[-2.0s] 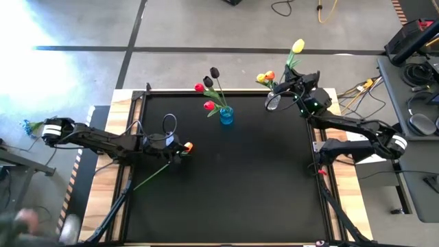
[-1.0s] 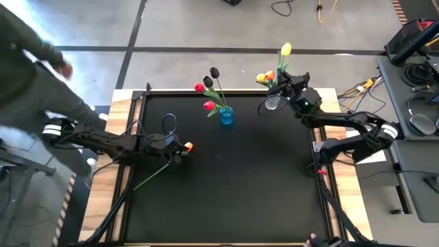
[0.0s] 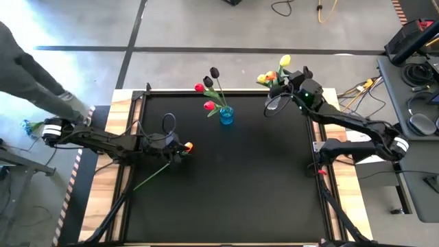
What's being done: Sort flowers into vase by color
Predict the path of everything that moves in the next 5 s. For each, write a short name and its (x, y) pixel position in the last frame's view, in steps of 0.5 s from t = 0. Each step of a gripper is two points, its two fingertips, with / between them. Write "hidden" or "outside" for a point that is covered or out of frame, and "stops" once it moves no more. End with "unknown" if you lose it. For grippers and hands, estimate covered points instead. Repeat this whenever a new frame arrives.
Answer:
yellow tulip: (280, 76) (279, 72) (277, 71) (274, 69) stops
orange tulip: (168, 163) (168, 163) (171, 161) (174, 159) (182, 154) (205, 137) (227, 135) (231, 131) (250, 113) (274, 92) (282, 78)
left gripper: (180, 150)/(185, 156) (180, 152)/(184, 156) (179, 153)/(182, 156) (178, 154)/(181, 157) (182, 152)/(184, 154) (205, 138)/(206, 141) (227, 137)/(227, 140) (231, 135)/(231, 138) (223, 132)/(224, 138) (213, 129)/(215, 139) (205, 127)/(207, 137)
right gripper: (283, 69)/(273, 77) (292, 71)/(283, 75) (290, 76)/(282, 82) (288, 80)/(280, 88) (281, 90)/(274, 99) (251, 119)/(250, 128) (232, 128)/(232, 139) (229, 133)/(229, 138) (249, 116)/(249, 119) (274, 94)/(273, 96) (283, 79)/(281, 81)

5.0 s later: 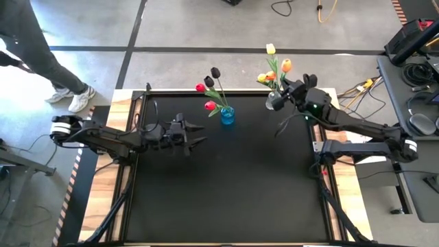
left gripper: (205, 127)/(207, 137) (205, 127)/(207, 137) (205, 126)/(207, 137) (205, 127)/(206, 137) (204, 127)/(206, 138) (204, 128)/(206, 138) (204, 128)/(206, 138) (204, 128)/(206, 138) (202, 131)/(203, 137) (199, 135)/(199, 137) (191, 136)/(191, 138)
right gripper: (283, 79)/(281, 81) (282, 80)/(280, 82) (282, 81)/(280, 83) (283, 81)/(281, 83) (282, 81)/(278, 83) (283, 81)/(278, 85) (286, 82)/(279, 88) (290, 83)/(281, 91) (284, 95)/(279, 99) (272, 114)/(271, 116) (267, 124)/(267, 126)

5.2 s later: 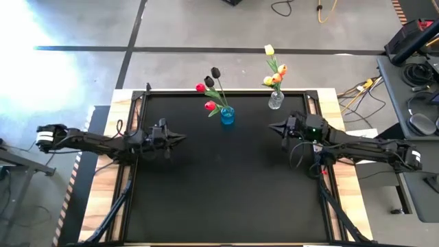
left gripper: (187, 136)/(187, 137) (184, 134)/(184, 135) (176, 130)/(176, 132) (173, 128)/(173, 130) (175, 129)/(175, 130) (176, 131)/(176, 132) stops
right gripper: (268, 125)/(268, 127) (271, 127)/(271, 129) (276, 130)/(276, 132) (279, 129)/(279, 130) stops

